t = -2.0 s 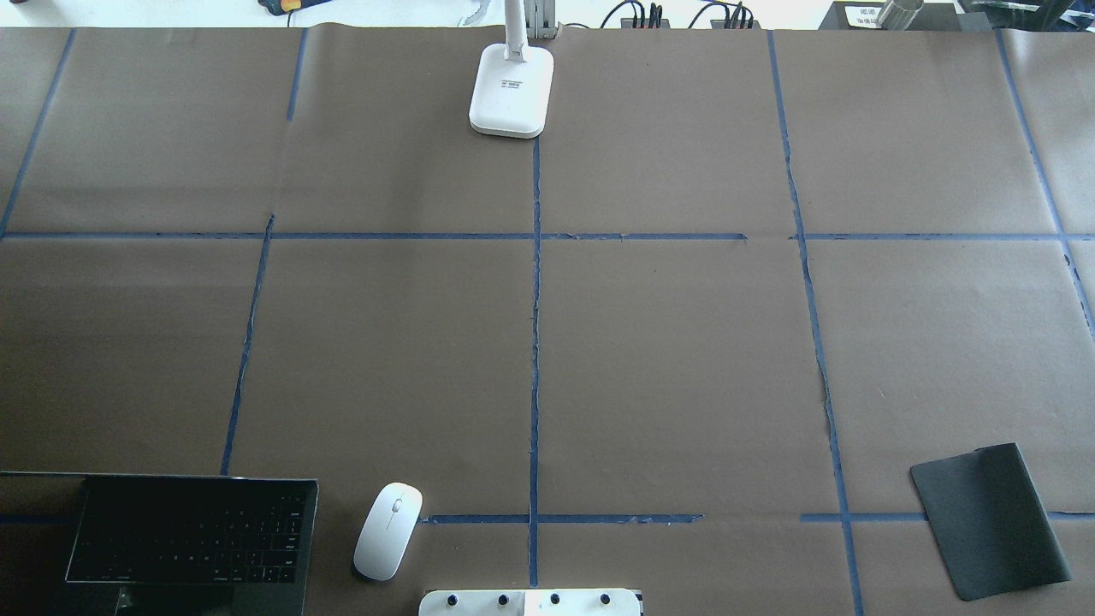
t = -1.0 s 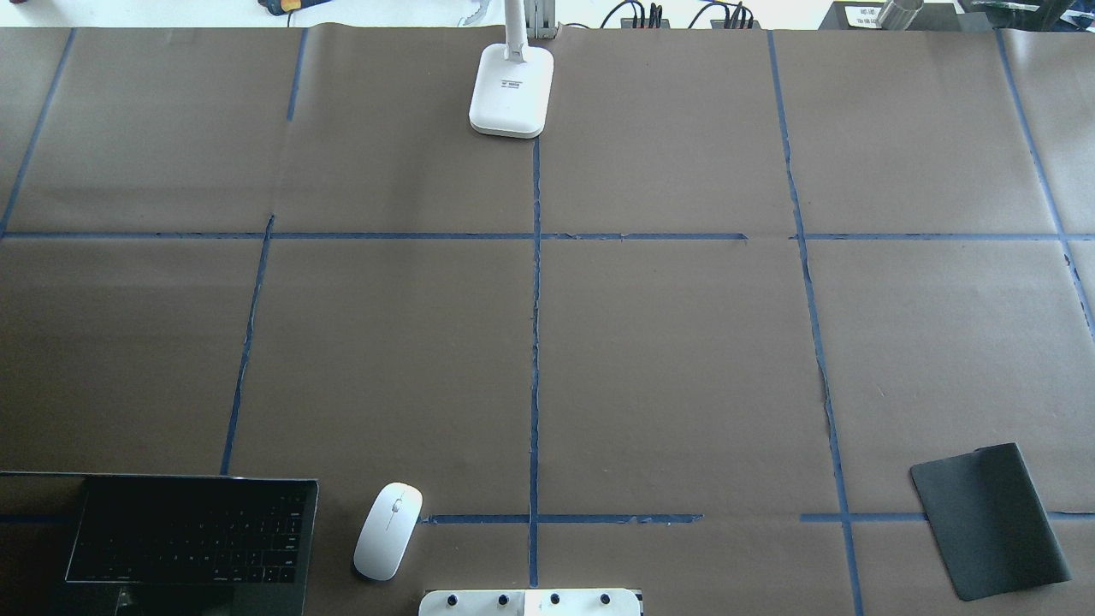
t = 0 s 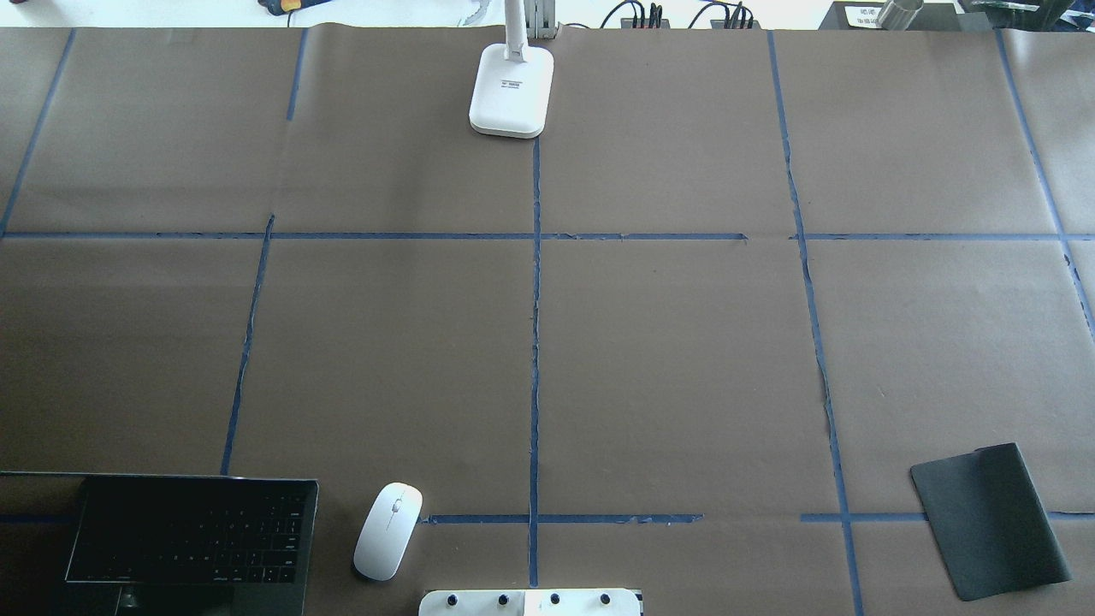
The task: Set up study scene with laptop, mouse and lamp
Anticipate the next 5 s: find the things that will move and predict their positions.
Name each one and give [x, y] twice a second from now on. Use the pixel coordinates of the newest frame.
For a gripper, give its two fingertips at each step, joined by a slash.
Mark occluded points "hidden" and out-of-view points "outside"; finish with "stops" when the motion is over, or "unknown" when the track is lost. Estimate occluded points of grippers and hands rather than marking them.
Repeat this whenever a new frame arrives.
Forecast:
robot's left gripper: outside outside outside outside outside outside/[29, 353] [28, 474]/[68, 384] [55, 507]/[89, 417] [65, 534]/[96, 443] [75, 540]/[100, 454] [95, 502]/[98, 490]

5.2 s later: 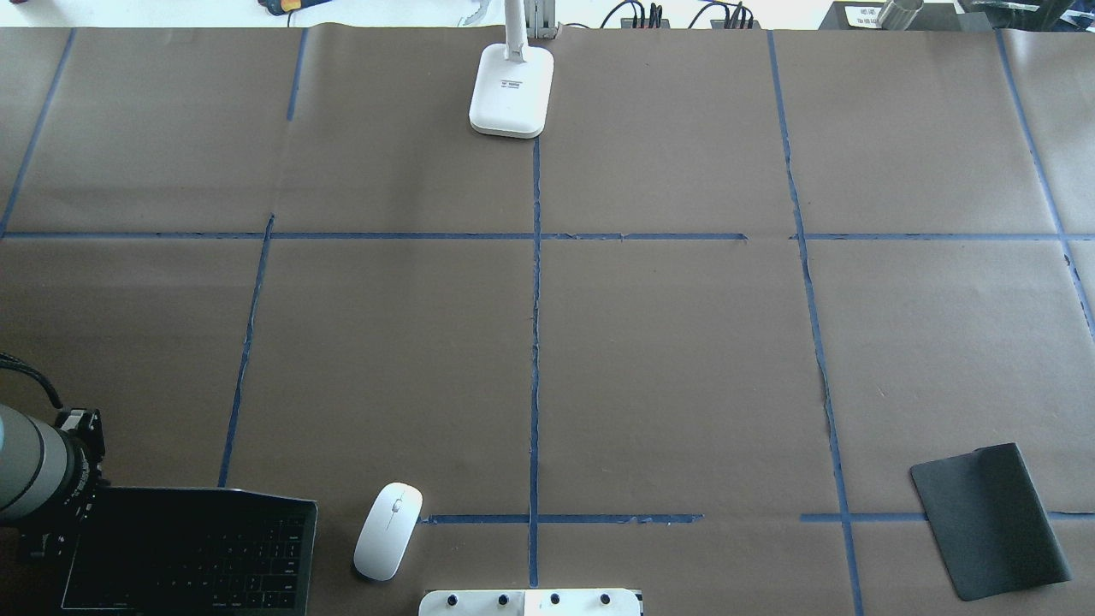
grey open laptop: [171, 561] [152, 501] [158, 418] [230, 335] [311, 307] [392, 279] [461, 256] [494, 252] [503, 252] stops
robot's left gripper: [94, 491]/[96, 485] [46, 427]/[47, 421] [55, 327]/[56, 322] [175, 230]/[175, 226] [279, 180]/[279, 176] [382, 172]/[381, 168] [450, 165]/[450, 161] [483, 162]/[482, 158] [494, 167]/[493, 163] [498, 190]/[494, 145] [489, 197]/[492, 124]

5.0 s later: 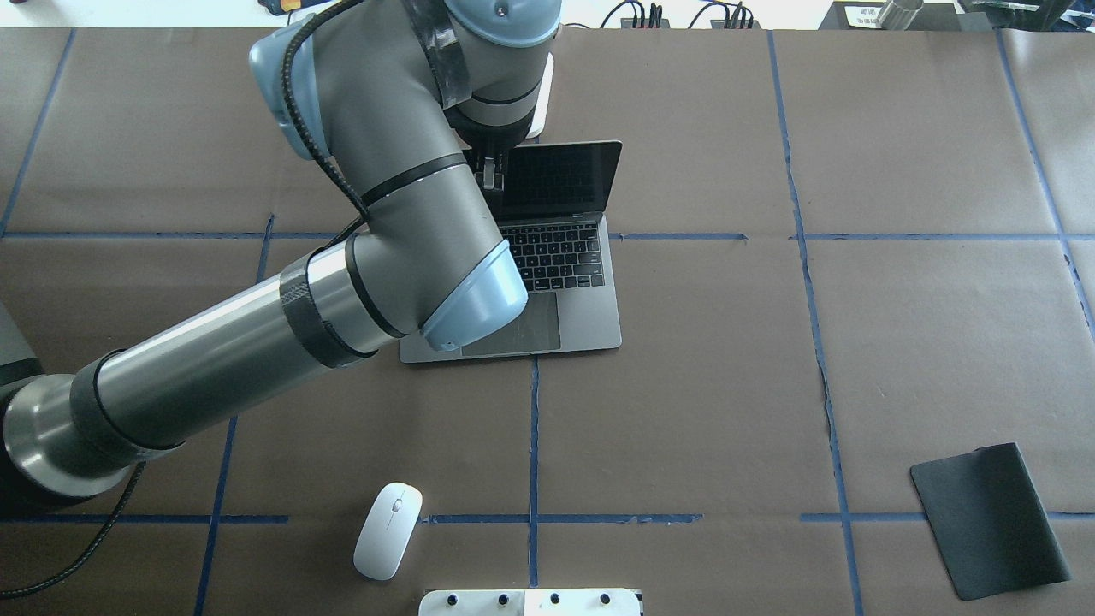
dark mouse pad: [991, 522] [991, 522] [991, 522] [991, 522] [991, 522] [991, 522] [991, 522] [991, 522] [993, 521] [996, 521] [973, 503]
robot's left gripper: [485, 198]/[489, 125] [421, 237]/[451, 165] [334, 293]/[395, 232] [317, 319]/[383, 262] [293, 380]/[368, 333] [275, 439]/[360, 407] [283, 462]/[369, 436] stops
robot's right gripper: outside outside outside outside [1036, 356]/outside [987, 399]/[1056, 407] [991, 455]/[1062, 459] [1007, 491]/[1079, 493] [1017, 506]/[1081, 506] [1032, 508]/[1051, 508] [1036, 504]/[1037, 504]

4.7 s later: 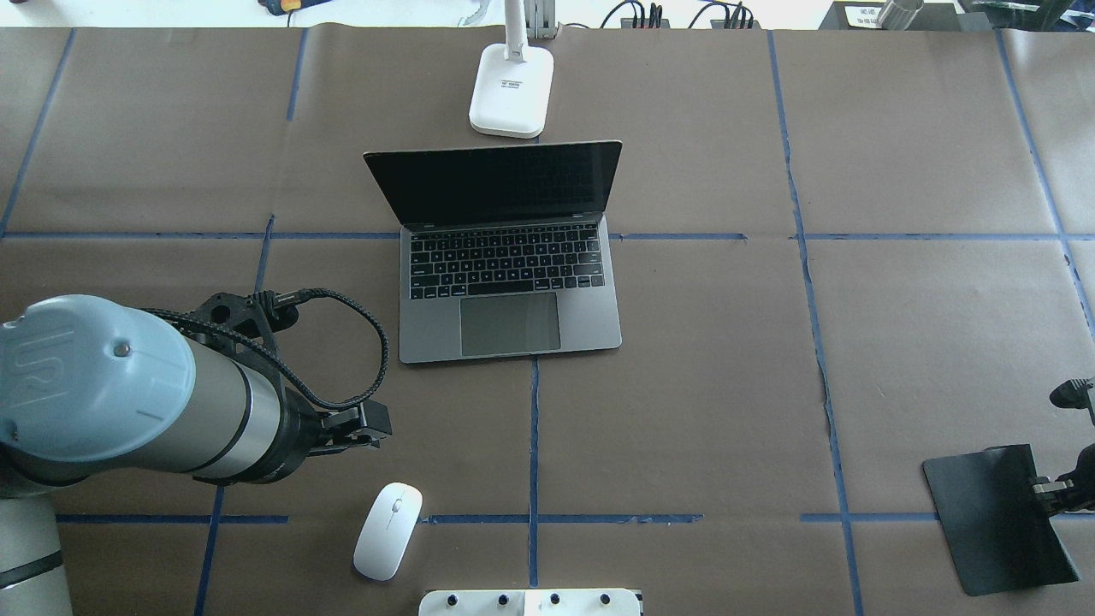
dark mouse pad: [997, 520] [954, 490] [889, 431] [808, 373] [724, 324] [678, 292] stops
robot's left gripper: [286, 464]/[372, 438] [287, 464]/[374, 438] [288, 462]/[374, 436] [288, 461]/[374, 435] [288, 460]/[374, 434] [287, 456]/[372, 430] [286, 453]/[371, 427] [285, 454]/[370, 428] [281, 451]/[367, 442] [301, 466]/[376, 472] [321, 493]/[390, 502]
robot's right gripper: [1040, 508]/[1043, 508] [1014, 490]/[1015, 490] [929, 418]/[930, 418] [836, 362]/[837, 362] [759, 316]/[759, 316] [709, 283]/[710, 283] [705, 277]/[706, 277] [694, 269]/[719, 266] [726, 235]/[775, 236] [774, 201]/[829, 206] [862, 187]/[925, 181]

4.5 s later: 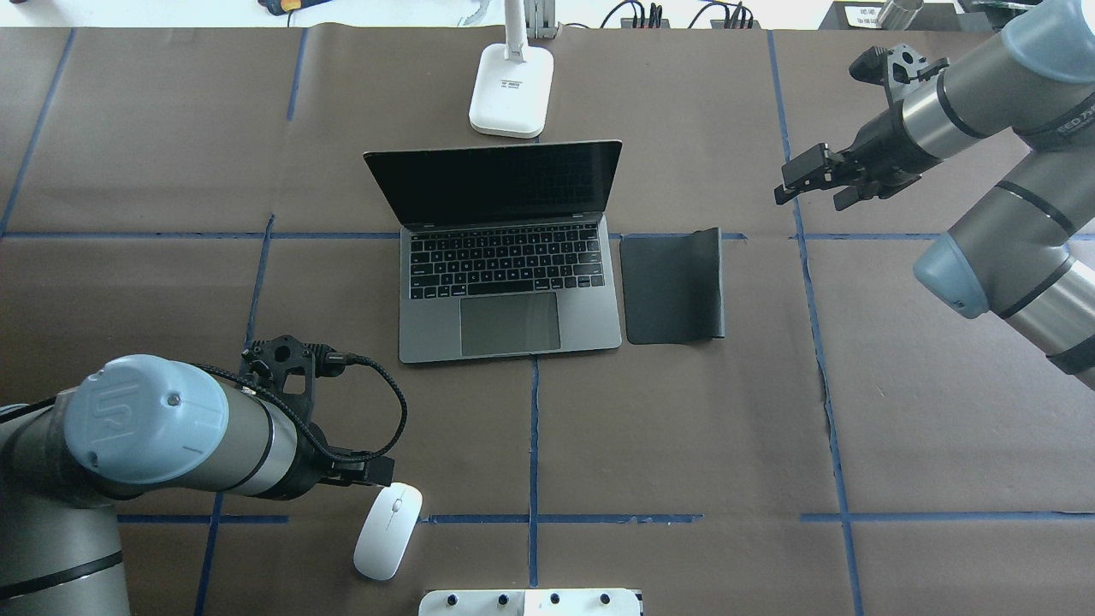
white computer mouse: [388, 530] [388, 530] [388, 530] [389, 530] [390, 530] [392, 527] [418, 478] [459, 427] [536, 378] [613, 330] [671, 291]
robot's left gripper: [304, 468]/[378, 474] [322, 497]/[391, 506] [337, 540]/[405, 550] [356, 540]/[424, 550] [360, 533]/[426, 542] [373, 526]/[417, 532] [374, 496]/[420, 500] [436, 426]/[483, 427] [534, 366]/[581, 366] [627, 309]/[675, 306] [649, 293]/[695, 289]
robot's right gripper: [780, 200]/[835, 204] [872, 185]/[937, 178] [945, 173]/[1016, 163] [952, 176]/[1023, 166] [955, 180]/[1026, 169] [954, 180]/[1026, 169] [954, 180]/[1026, 169] [962, 188]/[1033, 176] [1002, 209]/[1071, 193] [1013, 219]/[1082, 202] [1014, 220]/[1082, 204]

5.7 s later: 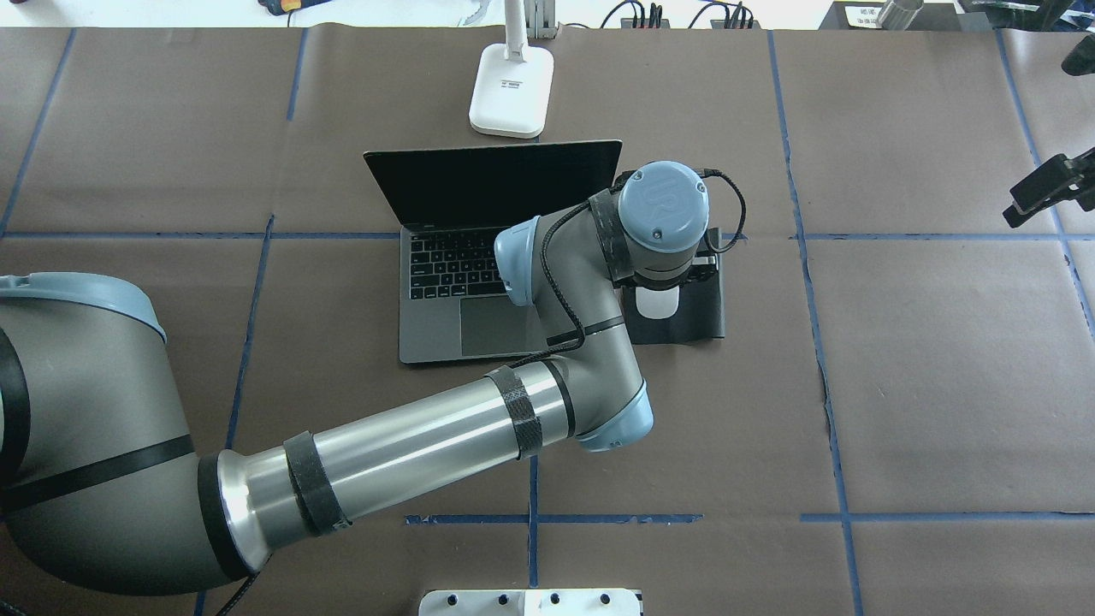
robot's left gripper: [637, 284]/[678, 280] [638, 283]/[680, 279] [631, 281]/[692, 274] [620, 271]/[684, 261] [540, 309]/[607, 298] [424, 338]/[494, 332] [282, 342]/[355, 343] [144, 326]/[219, 330] outside/[77, 311] outside outside
robot's right gripper: [1013, 220]/[1081, 204] [1012, 220]/[1080, 205] [1011, 220]/[1080, 204] [1018, 215]/[1088, 200] [1024, 212]/[1093, 197] [1041, 213]/outside outside outside outside stops

